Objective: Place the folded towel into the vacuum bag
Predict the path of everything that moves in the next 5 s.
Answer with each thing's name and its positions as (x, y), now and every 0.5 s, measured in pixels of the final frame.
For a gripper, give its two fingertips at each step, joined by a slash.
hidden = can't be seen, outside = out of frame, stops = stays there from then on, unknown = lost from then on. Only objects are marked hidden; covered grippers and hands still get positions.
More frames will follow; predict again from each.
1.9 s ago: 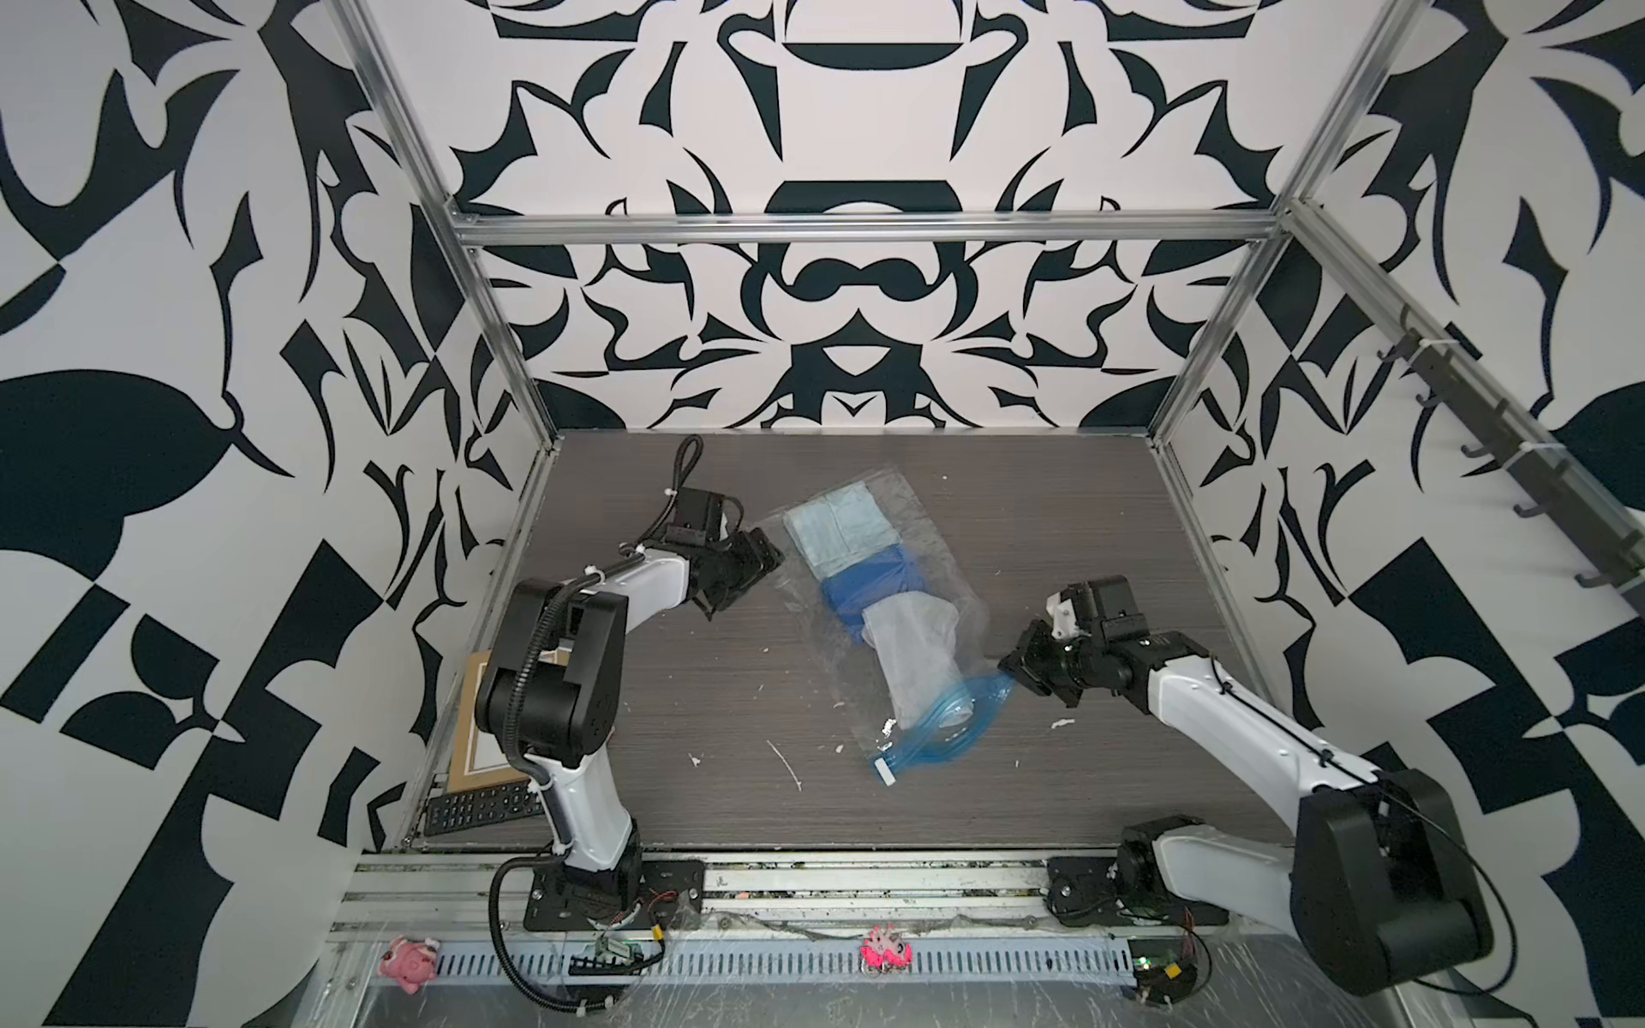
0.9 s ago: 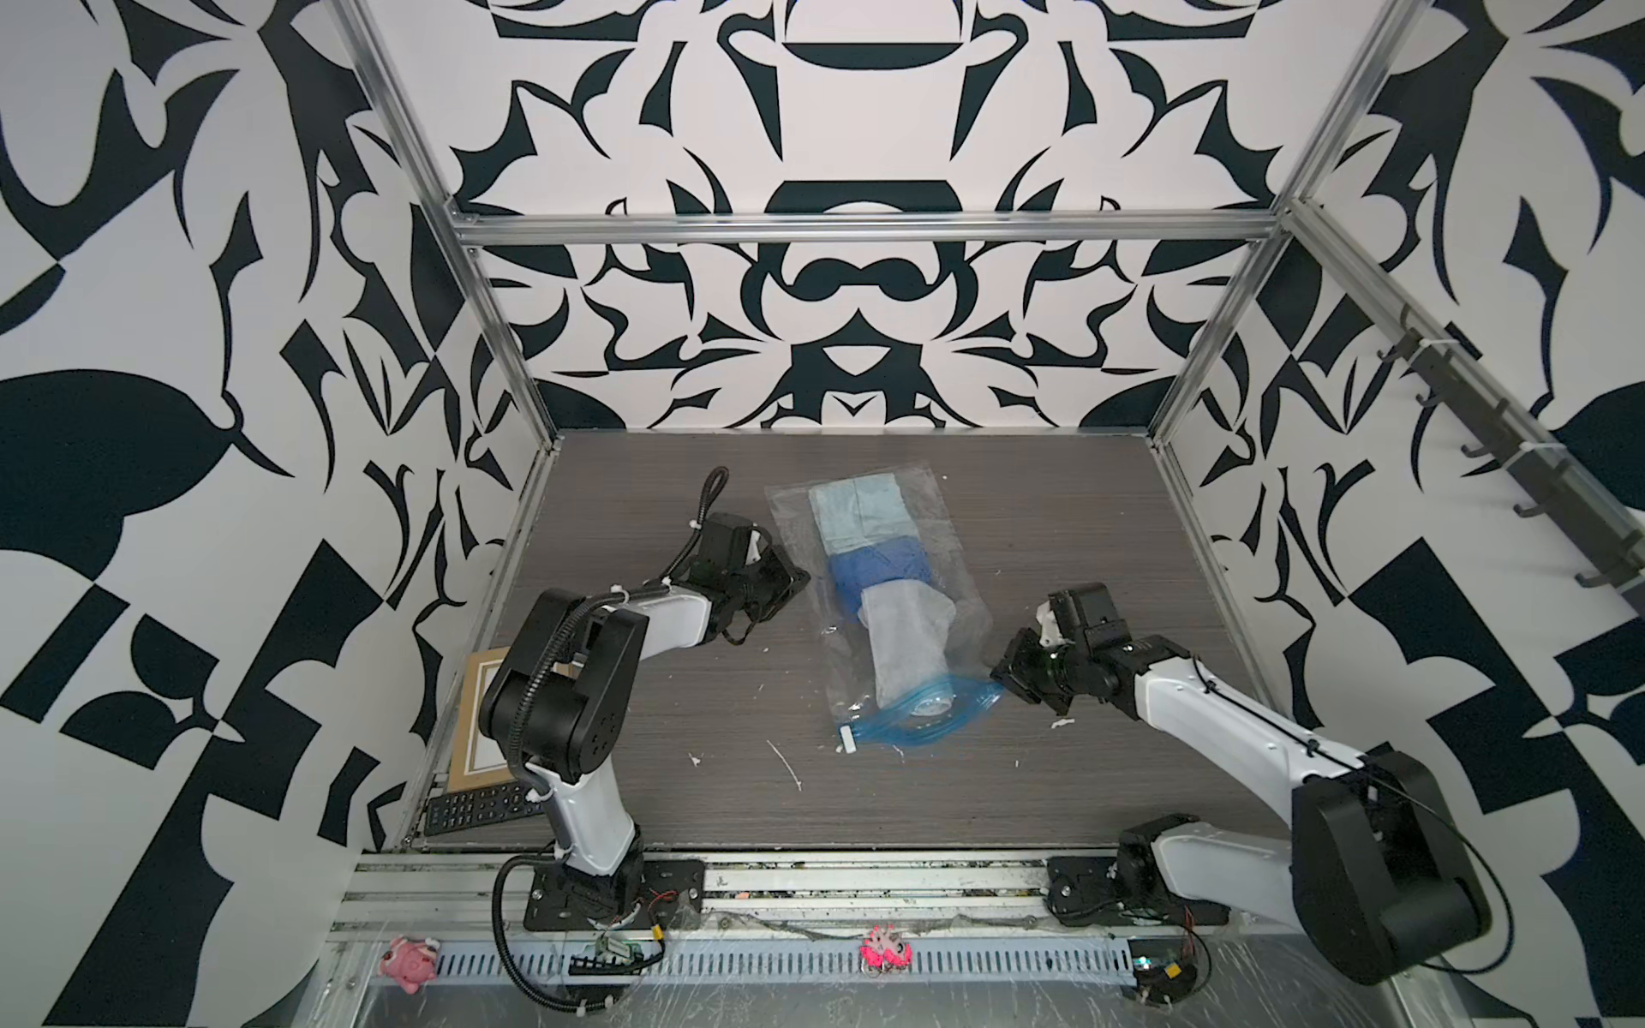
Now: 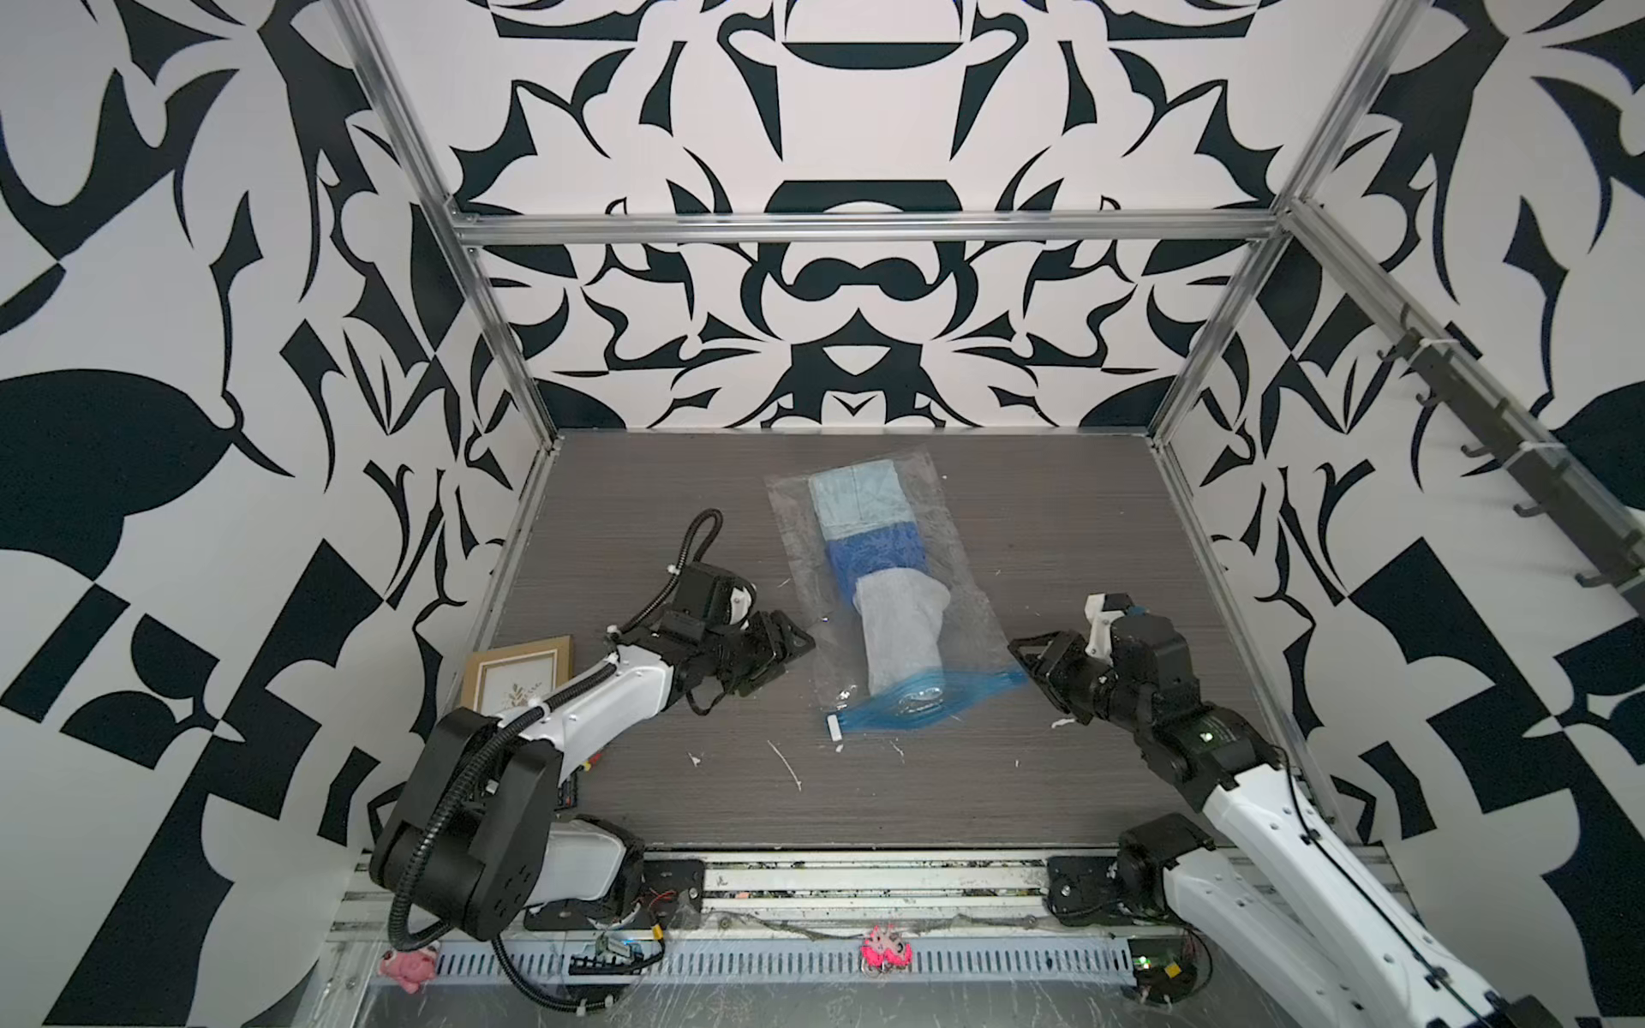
robot's left gripper: (784, 665)/(812, 642) (809, 702)/(838, 679) (814, 705)/(844, 681) (837, 696)/(848, 688) (849, 695)/(849, 695) (863, 686)/(864, 686) (863, 691)/(863, 691) (865, 707)/(865, 707) (844, 720)/(845, 720) (839, 719)/(839, 718) (829, 721)/(829, 720)
robot's right gripper: (1009, 647)/(1019, 660) (956, 728)/(957, 729) (925, 697)/(935, 711) (932, 680)/(933, 681) (939, 681)/(943, 690) (933, 709)/(935, 713) (933, 683)/(933, 683) (956, 664)/(956, 664) (954, 671)/(955, 672) (940, 684)/(951, 694) (974, 699)/(983, 708)

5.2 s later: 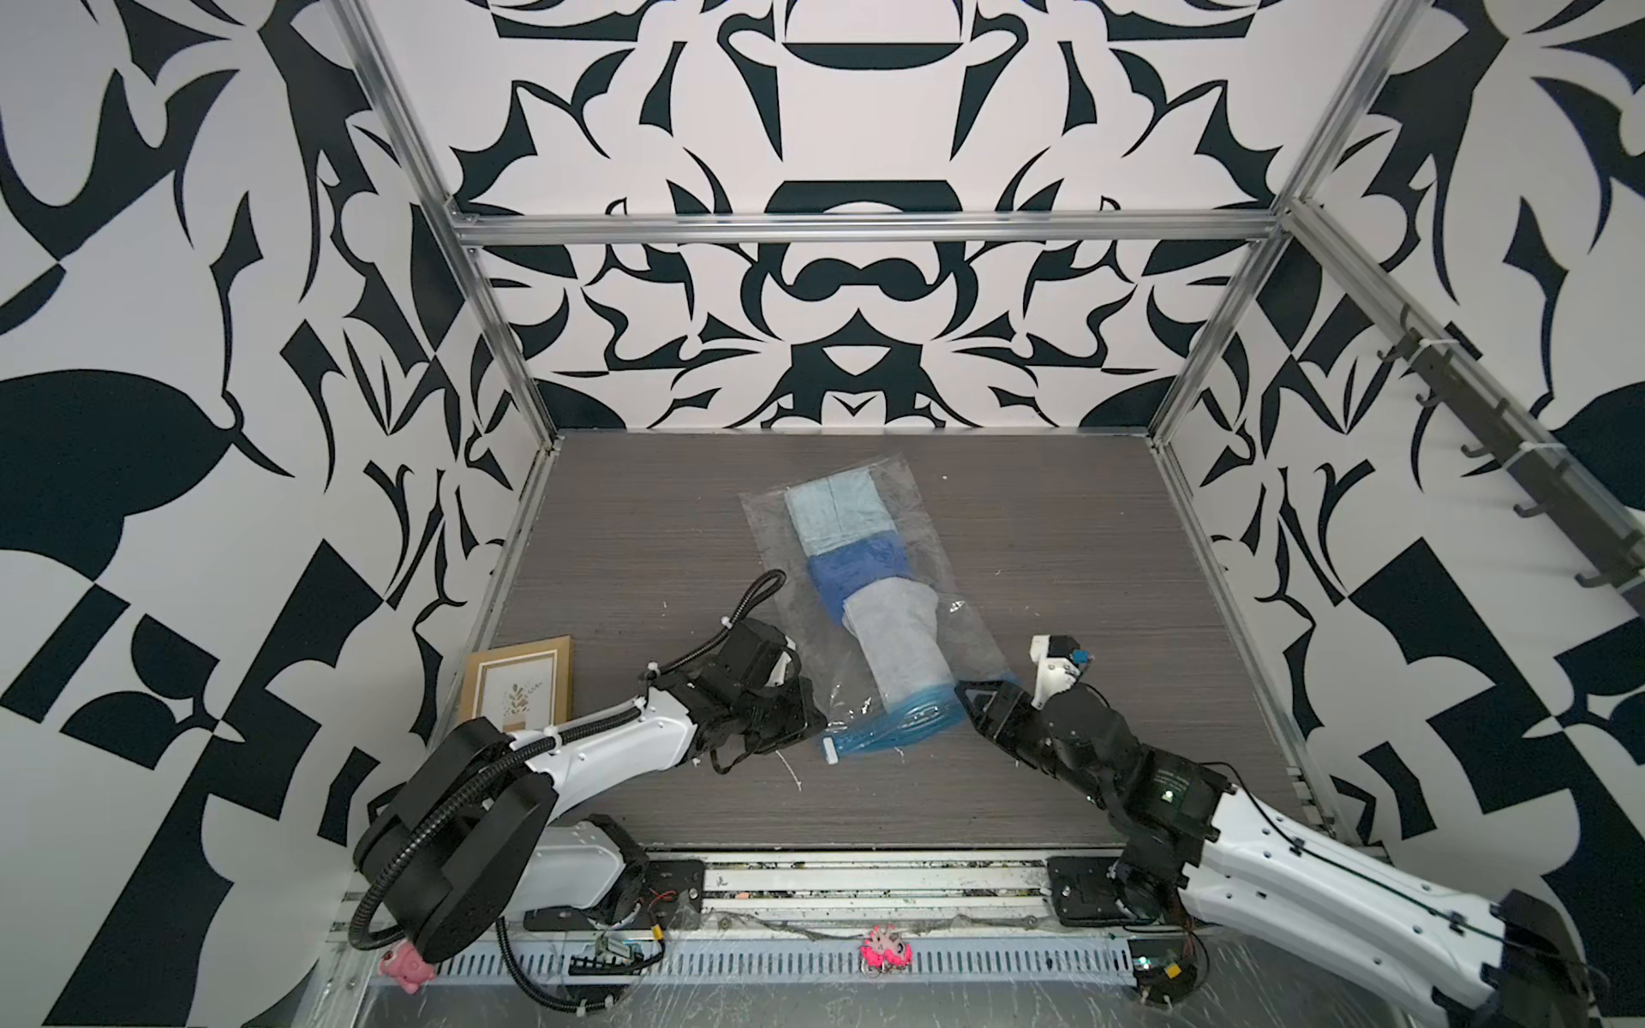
robot's left gripper: (824, 724)/(824, 724) (810, 733)/(811, 733) (806, 733)/(807, 733) (784, 732)/(814, 724) (788, 759)/(810, 747) (807, 748)/(819, 739) (816, 742)/(823, 736) (823, 733)/(823, 733) (840, 712)/(841, 712) (863, 704)/(864, 704) (868, 694)/(868, 694)
robot's right gripper: (954, 692)/(969, 704) (919, 684)/(937, 700) (930, 703)/(947, 717) (943, 700)/(959, 715) (946, 679)/(962, 696) (942, 695)/(956, 713) (940, 690)/(953, 708) (930, 698)/(942, 715) (905, 723)/(917, 742) (887, 710)/(893, 730) (874, 720)/(879, 740)

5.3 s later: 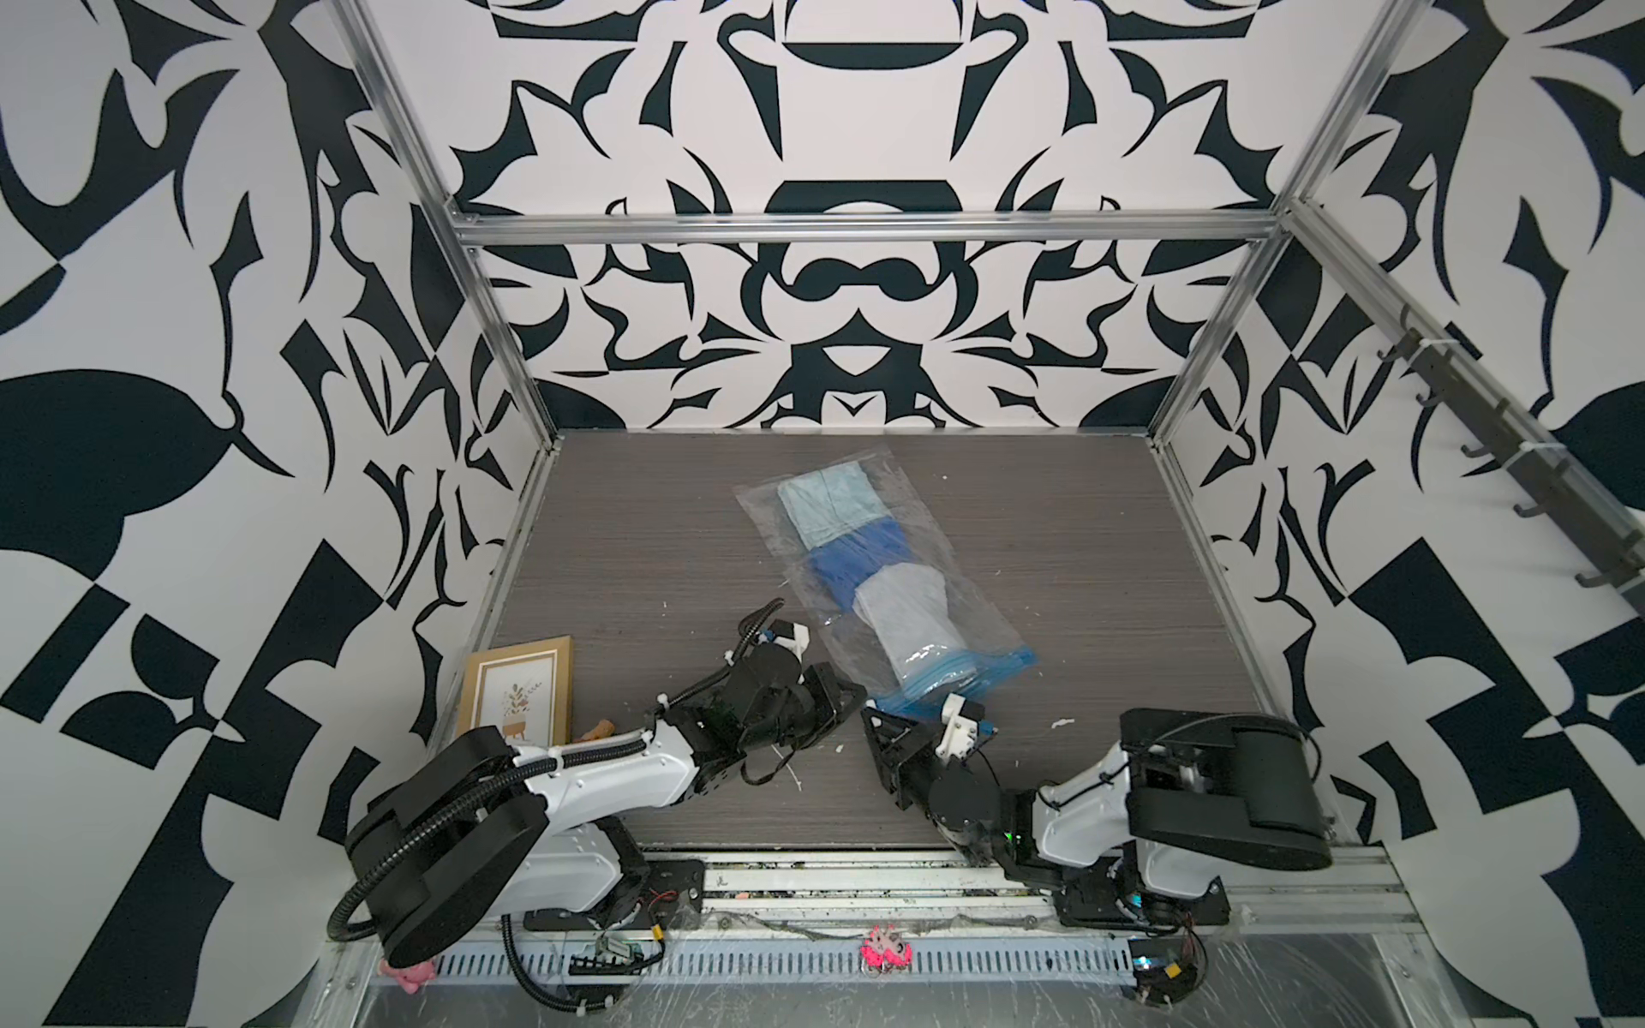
robot's left gripper: (866, 694)/(866, 693) (865, 691)/(866, 690) (864, 694)/(865, 693) (865, 694)/(865, 693) (864, 695)/(864, 695) (859, 694)/(860, 694) (859, 700)/(859, 699) (852, 708)/(855, 706) (830, 722)/(846, 707) (826, 727)/(841, 714) (843, 710)/(858, 696)
robot's right gripper: (864, 715)/(864, 727) (879, 698)/(878, 710) (878, 698)/(877, 709) (874, 693)/(874, 699) (868, 688)/(867, 691) (867, 686)/(867, 689) (871, 692)/(871, 695) (925, 685)/(925, 688) (862, 686)/(872, 705) (881, 690)/(893, 713) (878, 694)/(884, 708)

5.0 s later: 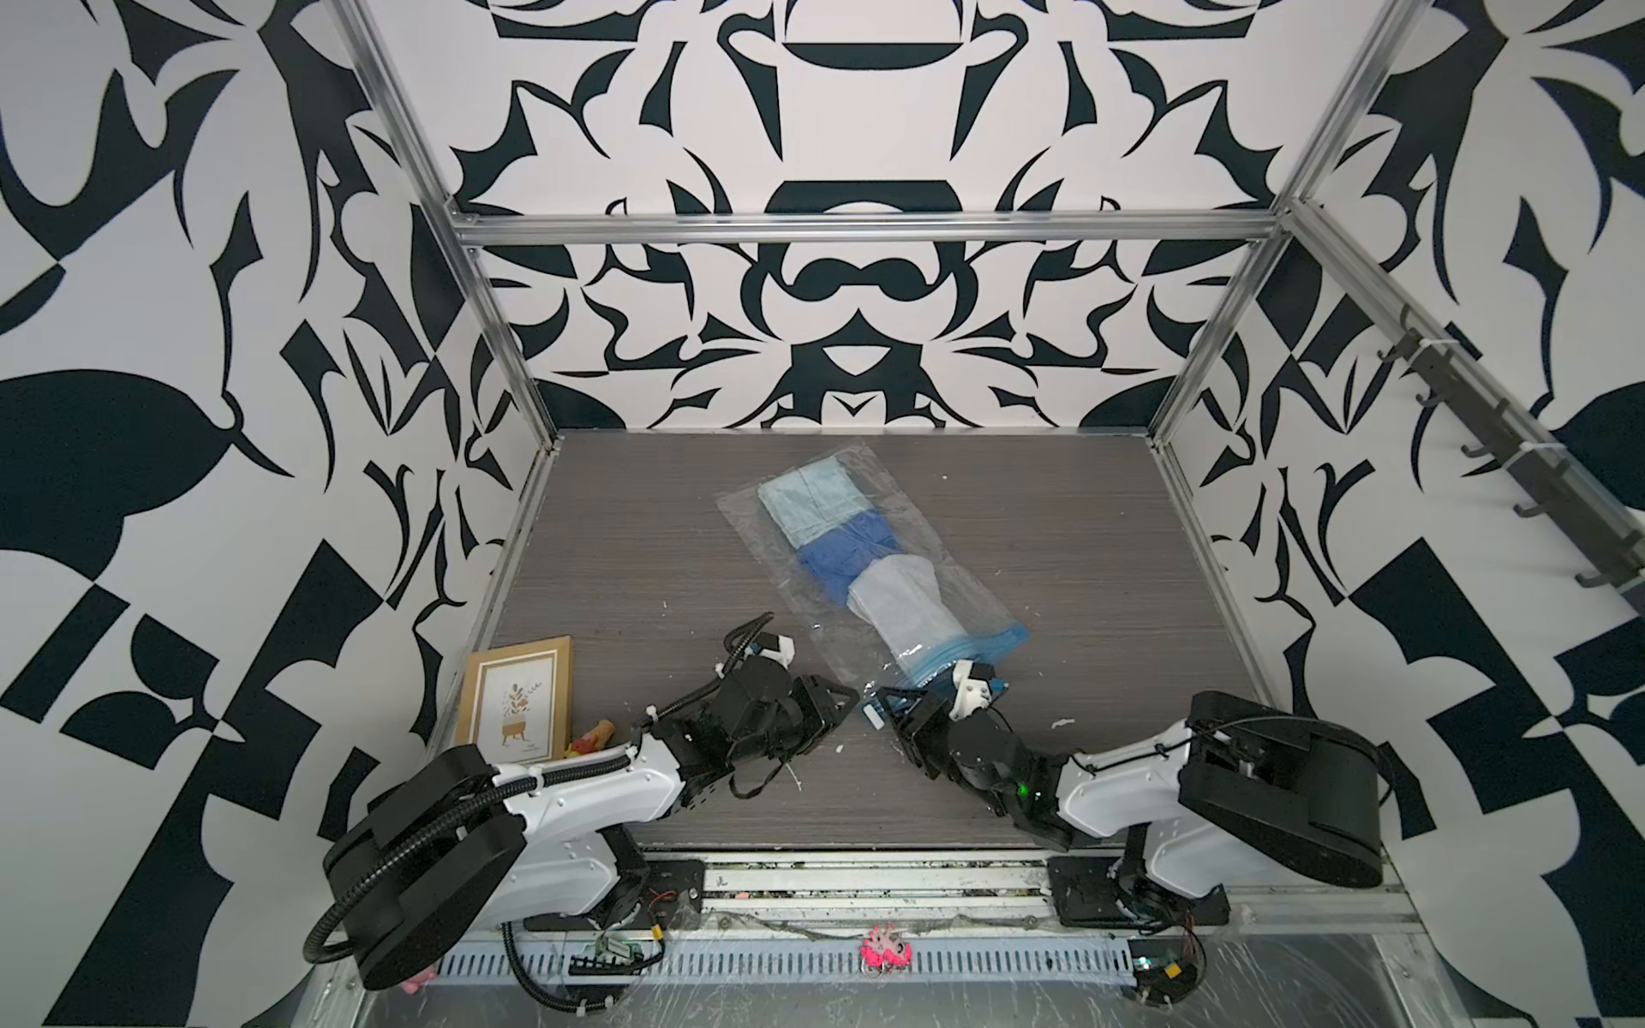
robot's left gripper: (843, 710)/(858, 696) (857, 700)/(867, 691) (873, 677)/(873, 677) stops

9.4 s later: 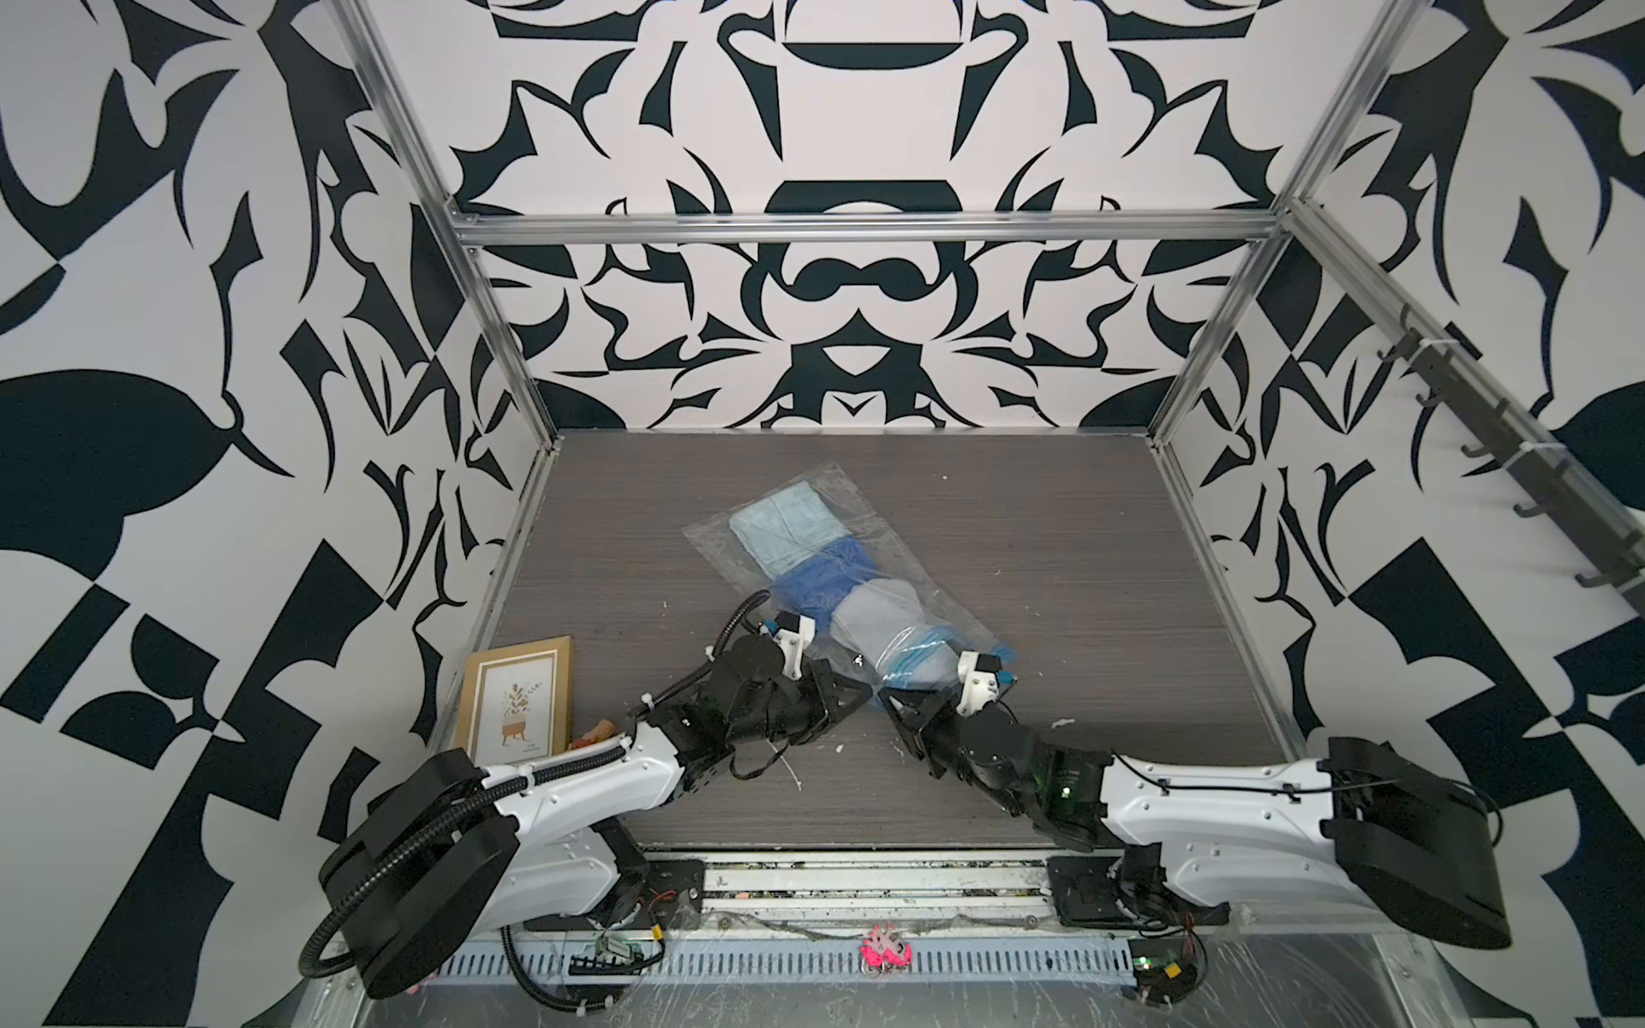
robot's left gripper: (868, 691)/(869, 691) (867, 692)/(868, 692) (866, 694)/(866, 694) (840, 698)/(856, 683) (797, 737)/(820, 714) (809, 737)/(827, 717) (835, 714)/(849, 700) (836, 704)/(847, 693) (832, 701)/(840, 693) stops
robot's right gripper: (885, 693)/(886, 695) (887, 692)/(888, 695) (889, 692)/(890, 695) (883, 681)/(885, 683) (844, 694)/(860, 706) (869, 689)/(884, 702) (878, 688)/(879, 688) (873, 688)/(873, 688) (859, 683)/(859, 684) stops

